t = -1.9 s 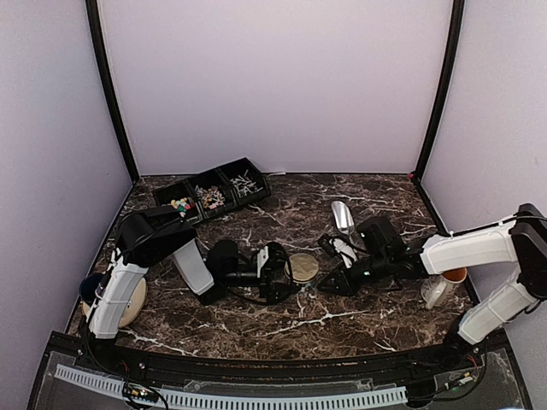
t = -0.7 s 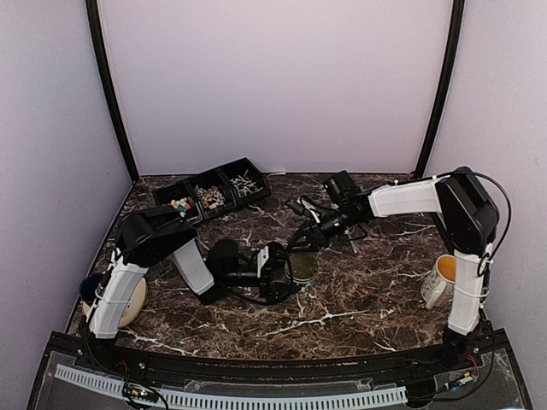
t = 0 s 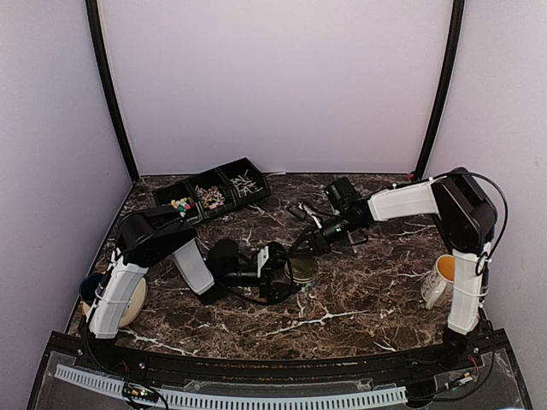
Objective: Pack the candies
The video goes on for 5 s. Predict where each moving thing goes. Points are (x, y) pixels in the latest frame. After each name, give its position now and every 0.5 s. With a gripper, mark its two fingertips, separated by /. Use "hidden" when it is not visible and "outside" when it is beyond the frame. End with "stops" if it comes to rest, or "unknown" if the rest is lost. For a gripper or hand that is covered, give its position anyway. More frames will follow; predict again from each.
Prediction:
robot's right gripper: (291, 255)/(292, 252) (296, 255)/(297, 253) (306, 260)/(308, 257) (316, 267)/(318, 265) (319, 276)/(321, 273) (307, 252)/(312, 246) (289, 252)/(293, 248) (289, 256)/(291, 253) (294, 259)/(295, 256) (305, 261)/(307, 258) (320, 268)/(325, 262)

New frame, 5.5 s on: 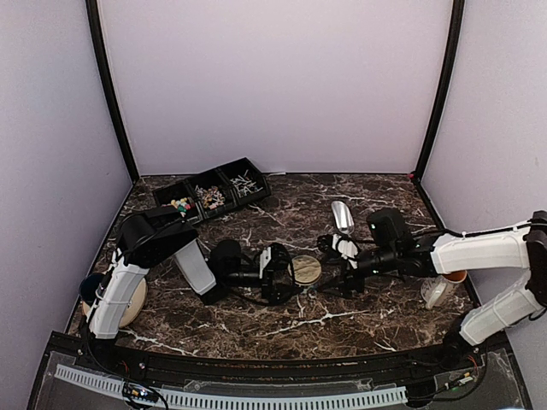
robot's right gripper: (318, 289)/(322, 263) (309, 289)/(309, 258) (305, 284)/(304, 254) (303, 282)/(303, 255) (299, 281)/(305, 256) (291, 276)/(307, 255) (299, 281)/(313, 252) (312, 283)/(313, 250) (308, 283)/(298, 251) (305, 283)/(295, 251) (303, 280)/(296, 252)

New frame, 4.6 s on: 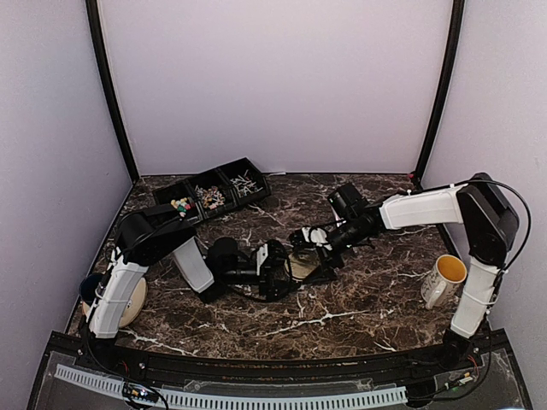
robot's right gripper: (305, 282)/(295, 251) (303, 279)/(296, 253) (300, 278)/(299, 252) (287, 275)/(300, 252) (280, 271)/(303, 251) (286, 270)/(311, 247) (308, 291)/(315, 257) (305, 275)/(305, 242) (303, 275)/(296, 244) (303, 277)/(295, 248) (300, 275)/(295, 249)

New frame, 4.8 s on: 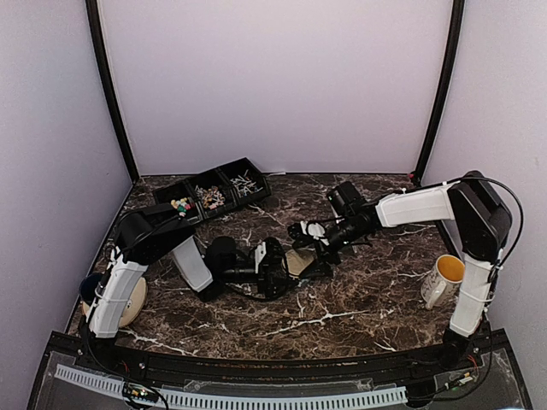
gold jar lid: (297, 262) (298, 262) (296, 266) (295, 263) (299, 262) (306, 259) (311, 253) (308, 245) (304, 238) (299, 234) (288, 237)
glass jar of candies: (297, 270) (298, 270) (297, 273) (297, 271) (301, 270) (307, 267) (312, 261) (309, 252) (304, 245) (299, 242) (289, 245)
robot's left gripper: (294, 262)/(297, 285) (294, 262)/(297, 285) (296, 267)/(296, 291) (294, 261)/(297, 288) (294, 260)/(298, 287) (293, 259)/(298, 286) (292, 258)/(298, 284) (287, 257)/(295, 284) (277, 262)/(290, 287) (257, 227)/(282, 246) (196, 210)/(230, 219)
robot's right gripper: (301, 277)/(294, 248) (300, 276)/(295, 251) (296, 282)/(297, 256) (293, 277)/(298, 252) (297, 276)/(305, 251) (303, 271)/(313, 248) (306, 264)/(320, 243) (300, 251)/(318, 235) (294, 243)/(314, 229) (289, 241)/(308, 227) (264, 247)/(284, 231)

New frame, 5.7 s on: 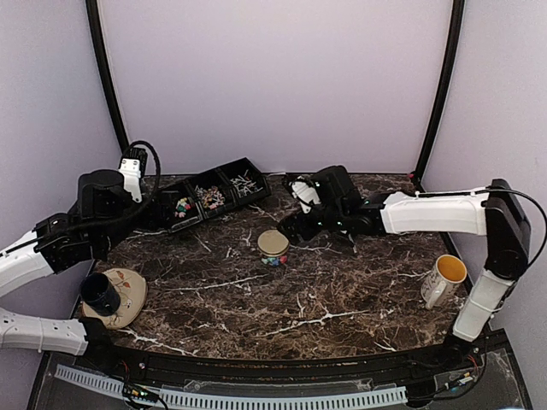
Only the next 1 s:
robot's left gripper: (142, 191)/(178, 195) (138, 199)/(171, 201) (130, 211)/(160, 210)
robot's right gripper: (278, 228)/(305, 209) (363, 190)/(397, 185) (385, 202)/(420, 200)

